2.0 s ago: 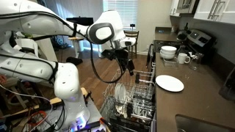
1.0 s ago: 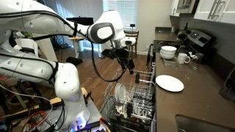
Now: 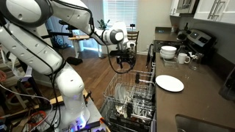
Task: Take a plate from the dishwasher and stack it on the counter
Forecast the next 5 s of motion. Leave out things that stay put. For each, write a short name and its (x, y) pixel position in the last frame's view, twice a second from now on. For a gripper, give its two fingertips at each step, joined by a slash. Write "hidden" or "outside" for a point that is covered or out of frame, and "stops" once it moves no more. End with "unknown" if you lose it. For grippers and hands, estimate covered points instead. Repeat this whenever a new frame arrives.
gripper: (132, 70)/(122, 69) (130, 73)/(121, 72) (129, 78)/(120, 77) (129, 79)/(120, 78) (129, 82)/(121, 82) (131, 83)/(122, 82) (130, 84)/(122, 83) (129, 85)/(121, 83) (127, 87)/(121, 85) (127, 88)/(121, 87) (125, 88)/(122, 87)

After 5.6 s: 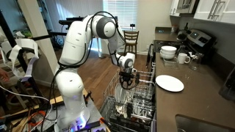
gripper: (127, 89)/(122, 87) (126, 88)/(123, 87) (126, 88)/(123, 87) (125, 87)/(123, 87) (123, 87)/(122, 87) (123, 85)/(123, 84) (123, 80)/(122, 80) (124, 73)/(123, 73) (125, 75)/(122, 74) (129, 76)/(121, 76) (131, 78)/(123, 79)

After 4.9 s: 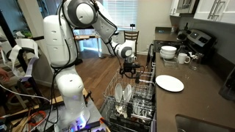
white plate: (127, 93) (127, 93) (127, 93) (127, 93) (127, 93) (127, 93) (127, 93) (126, 93) (125, 93) (125, 91) (124, 88)
gripper: (131, 78)/(123, 78) (130, 81)/(122, 81) (132, 83)/(124, 83) (133, 87)/(127, 86) (132, 88)/(127, 87) (129, 87)/(128, 87) (129, 88)/(126, 87) (128, 88)/(126, 87) (126, 88)/(126, 88) (125, 87)/(125, 87) (124, 81)/(124, 81)

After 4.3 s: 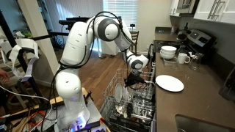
white plate: (125, 93) (124, 90) (124, 87) (126, 85) (130, 83) (131, 81) (132, 79) (132, 78) (133, 77) (135, 74) (138, 72)
gripper: (126, 88)/(125, 88) (125, 84)/(125, 84) (124, 78)/(123, 78) (124, 77)/(124, 76) (127, 76)/(126, 76) (128, 75)/(127, 75) (127, 72)/(126, 73) (126, 72)/(125, 72) (126, 70)/(125, 71) (127, 68)/(127, 68) (130, 68)/(129, 68)

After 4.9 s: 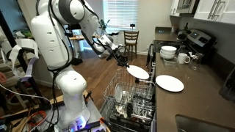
white plate: (138, 72) (139, 73) (139, 74) (141, 73) (145, 72) (149, 72) (152, 74) (155, 75) (158, 77) (162, 78) (165, 80)
gripper: (129, 67)/(129, 68) (131, 69)/(130, 69) (131, 69)/(130, 70) (131, 69)/(131, 69) (136, 67)/(135, 68) (141, 68)/(141, 69) (145, 70)/(145, 70) (145, 71)/(144, 72) (147, 72)/(147, 73) (151, 73)/(151, 73) (154, 75)/(154, 75)

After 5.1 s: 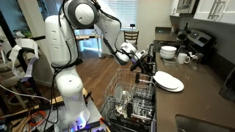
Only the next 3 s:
gripper: (155, 75)/(154, 75) (157, 75)/(157, 76) (158, 76)/(158, 76) (158, 76)/(157, 77) (159, 76)/(156, 78) (159, 75)/(152, 79) (156, 68)/(148, 74)

